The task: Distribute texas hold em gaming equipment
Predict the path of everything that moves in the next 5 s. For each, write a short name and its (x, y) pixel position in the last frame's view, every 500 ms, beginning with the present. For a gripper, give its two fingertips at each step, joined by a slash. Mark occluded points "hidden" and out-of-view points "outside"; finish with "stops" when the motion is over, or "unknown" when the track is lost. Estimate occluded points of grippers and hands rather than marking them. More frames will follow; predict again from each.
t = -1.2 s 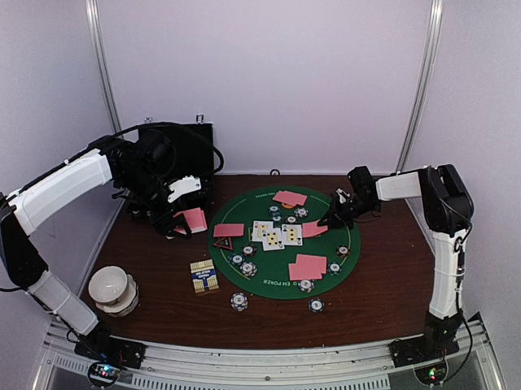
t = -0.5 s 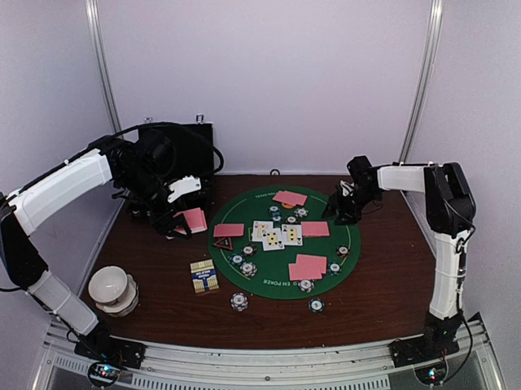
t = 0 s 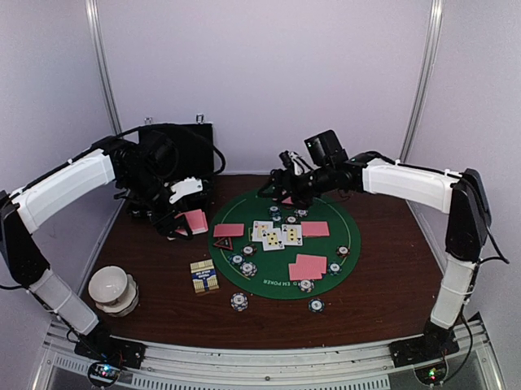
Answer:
red-backed playing card: (190, 220) (191, 220) (192, 221) (195, 220) (199, 218) (199, 215) (202, 214) (267, 212) (307, 222) (313, 236) (313, 242)
deck of red-backed cards: (190, 223) (192, 223) (192, 223) (192, 223) (191, 223) (191, 223) (190, 223) (183, 233) (175, 245) (170, 255) (167, 267)
robot's left gripper: (188, 219)/(191, 238) (190, 220)/(192, 238) (190, 219)/(193, 237) (190, 219)/(193, 237) (190, 219)/(193, 237) (189, 219)/(192, 237) (188, 219)/(191, 237) (182, 225)/(186, 243) (171, 240)/(175, 258) (167, 250)/(171, 267) (166, 261)/(170, 278)
robot's right gripper: (260, 194)/(278, 203) (208, 213)/(224, 227) (193, 213)/(206, 227) (191, 220)/(199, 232) (202, 217)/(207, 225) (211, 213)/(211, 214) (212, 208)/(212, 208) (286, 195)/(286, 195) (316, 217)/(316, 217) (321, 231)/(321, 231) (324, 230)/(337, 236)

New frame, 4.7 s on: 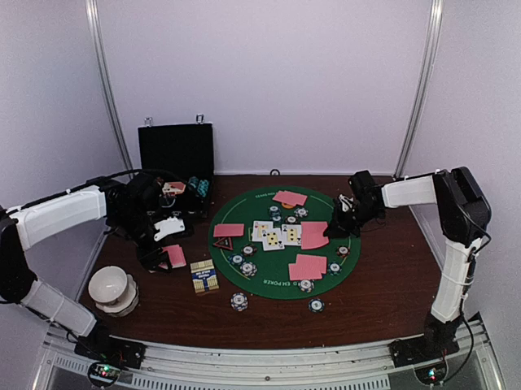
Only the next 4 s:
deck of red-backed cards: (168, 258) (167, 271) (170, 278) (174, 282) (176, 285) stops
robot's left gripper: (166, 253)/(170, 270) (166, 265)/(169, 283) (170, 272)/(172, 291) (174, 275)/(176, 293) (176, 267)/(178, 293) (159, 204)/(172, 226) (146, 216)/(167, 227) (140, 231)/(163, 239) (135, 223)/(159, 231)
robot's right gripper: (325, 235)/(325, 235) (324, 221)/(341, 228) (324, 206)/(347, 217) (331, 205)/(354, 216) (335, 202)/(359, 211) (362, 181)/(390, 188) (397, 205)/(427, 207) (400, 216)/(428, 220) (391, 210)/(419, 212)

